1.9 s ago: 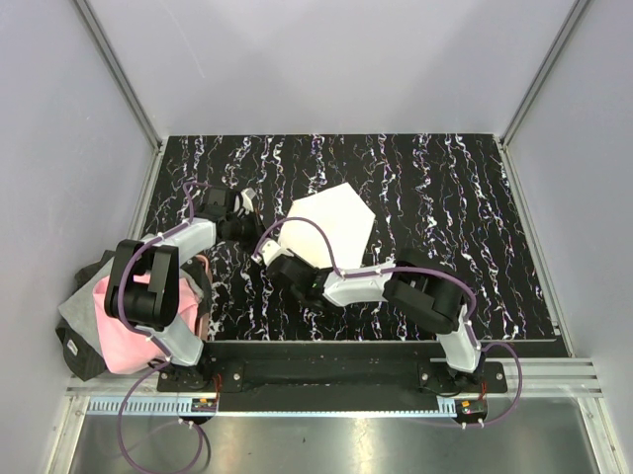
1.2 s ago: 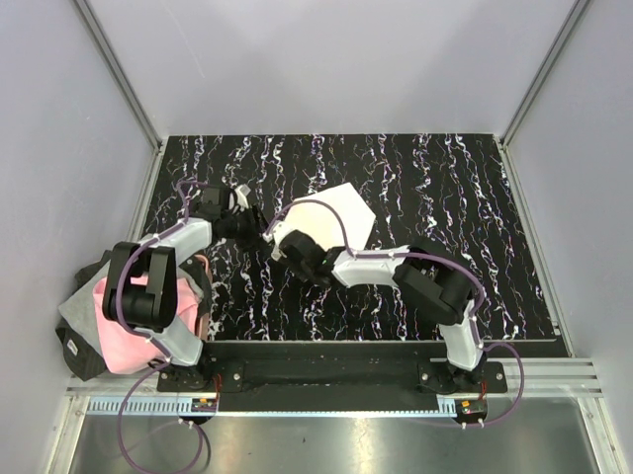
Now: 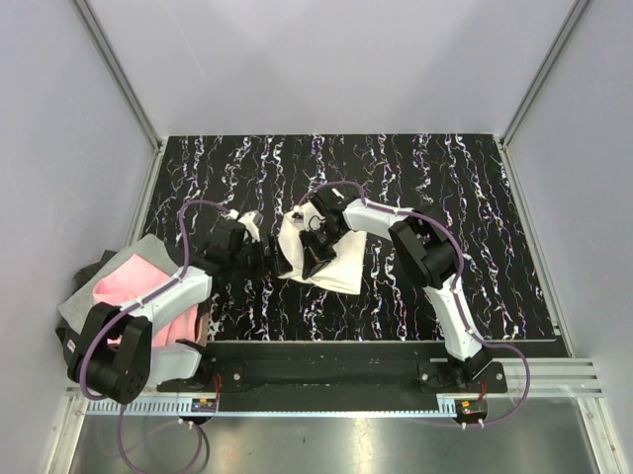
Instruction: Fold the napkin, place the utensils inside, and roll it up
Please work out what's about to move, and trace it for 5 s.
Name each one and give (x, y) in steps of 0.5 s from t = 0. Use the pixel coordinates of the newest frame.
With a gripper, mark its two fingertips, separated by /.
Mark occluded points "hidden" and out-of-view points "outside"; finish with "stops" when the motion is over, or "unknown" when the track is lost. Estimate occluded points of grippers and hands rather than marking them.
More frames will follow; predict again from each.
robot's left gripper: (268, 270)/(291, 267) (276, 278)/(295, 273) (292, 274)/(308, 266) (286, 259)/(303, 249) (275, 264)/(295, 260) (274, 265)/(291, 263) (277, 264)/(291, 262) (284, 263)/(285, 263) (281, 265)/(281, 265) stops
robot's right gripper: (305, 278)/(305, 278) (306, 278)/(306, 278) (306, 278)/(306, 278) (306, 278)/(306, 278) (306, 278)/(306, 278) (306, 279)/(306, 279) (306, 279)/(306, 279) (306, 279)/(306, 279) (305, 270)/(316, 267) (312, 287)/(325, 270) (304, 286)/(316, 267)

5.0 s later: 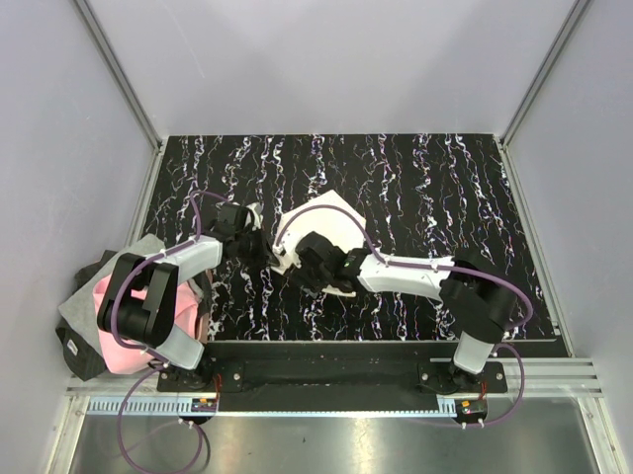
robot's left gripper: (278, 263)/(278, 263) (277, 263)/(277, 263) (272, 256)/(276, 254) (257, 254)/(266, 251) (262, 275)/(280, 270) (277, 299)/(295, 294) (287, 286)/(303, 280) (284, 275)/(301, 268) (276, 268)/(292, 261) stops
robot's right gripper: (305, 284)/(317, 265) (310, 286)/(316, 274) (313, 284)/(313, 284) (307, 284)/(307, 284) (307, 291)/(307, 291) (306, 291)/(306, 291) (306, 291)/(306, 291) (307, 291)/(307, 291) (307, 291)/(307, 291) (304, 291)/(307, 291) (317, 284)/(329, 280)

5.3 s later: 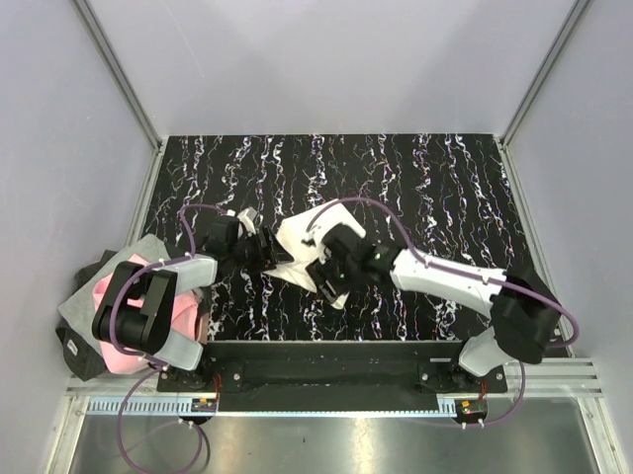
robot's right gripper: (321, 295)/(334, 282) (320, 306)/(330, 291) (331, 301)/(333, 299) (321, 307)/(321, 307) (320, 308)/(320, 308) (326, 298)/(327, 299) (318, 281)/(325, 281) (315, 315)/(326, 312) (321, 309)/(333, 304) (327, 303)/(338, 298) (297, 284)/(305, 272)

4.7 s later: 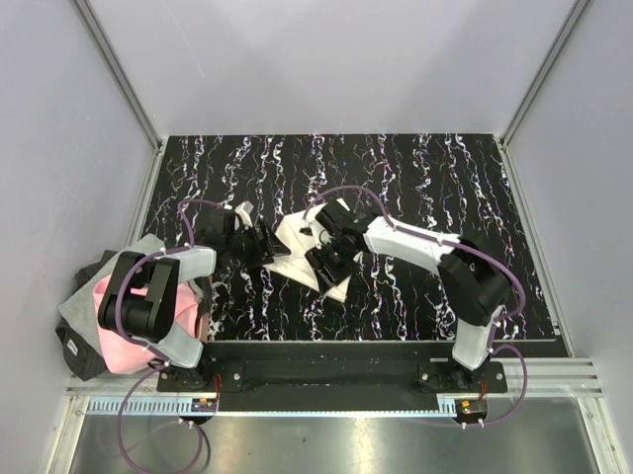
white cloth napkin: (318, 249) (318, 248) (318, 248) (317, 258) (317, 269) (323, 276) (324, 276) (324, 275) (323, 270) stops
robot's left gripper: (272, 260)/(288, 252) (272, 260)/(289, 252) (272, 260)/(288, 252) (271, 260)/(288, 251) (252, 270)/(272, 260) (253, 278)/(273, 268) (266, 280)/(277, 274) (275, 280)/(275, 280) stops
robot's right gripper: (322, 293)/(334, 284) (291, 286)/(299, 273) (294, 285)/(303, 271) (297, 277)/(299, 275) (295, 296)/(296, 296) (303, 301)/(303, 300) (304, 299)/(304, 299) (303, 297)/(306, 297) (296, 278)/(307, 264) (300, 306)/(308, 287) (299, 301)/(304, 290)

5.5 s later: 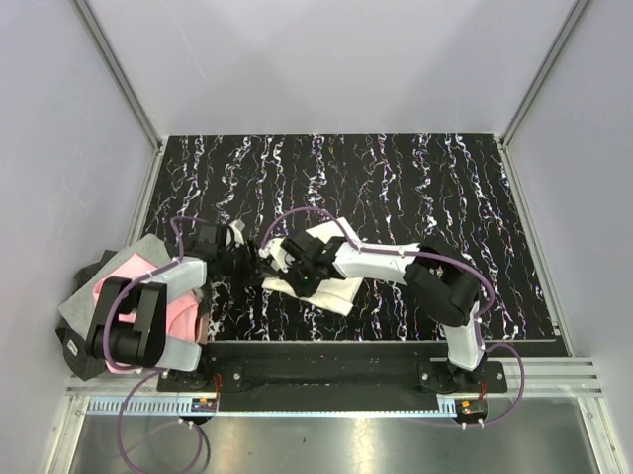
white cloth napkin: (321, 268) (326, 275) (328, 276) (328, 276) (328, 275) (328, 273) (327, 270) (326, 269) (326, 269) (325, 278) (329, 283)
robot's left gripper: (264, 280)/(276, 273) (255, 276)/(272, 268) (261, 281)/(280, 274) (276, 274)/(286, 269) (282, 278)/(282, 278) (282, 279)/(282, 279) (282, 280)/(282, 280) (281, 280)/(281, 280) (281, 280)/(281, 280) (263, 276)/(281, 269) (259, 285)/(276, 280)
robot's right gripper: (300, 295)/(301, 294) (306, 300)/(307, 300) (307, 299)/(307, 299) (307, 297)/(307, 297) (306, 293)/(309, 294) (303, 280)/(314, 269) (305, 310)/(316, 290) (304, 302)/(314, 280) (306, 301)/(311, 289) (304, 302)/(304, 301) (310, 307)/(311, 307)

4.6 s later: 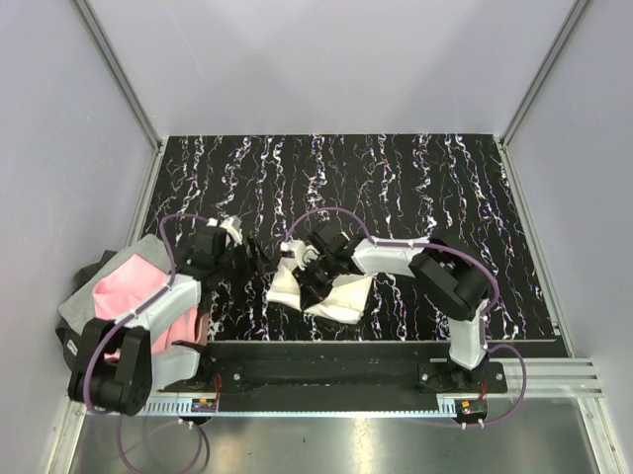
robot's left gripper: (258, 275)/(276, 268) (262, 286)/(279, 283) (270, 286)/(282, 285) (276, 285)/(286, 285) (285, 284)/(285, 284) (286, 283)/(286, 283) (288, 281)/(288, 281) stops
robot's right gripper: (303, 307)/(304, 306) (311, 305)/(311, 305) (311, 303)/(311, 303) (311, 302)/(311, 302) (310, 300)/(312, 302) (309, 285)/(319, 282) (328, 303)/(346, 289) (341, 313)/(356, 304) (344, 319)/(354, 314) (319, 296)/(338, 280) (308, 309)/(320, 288)

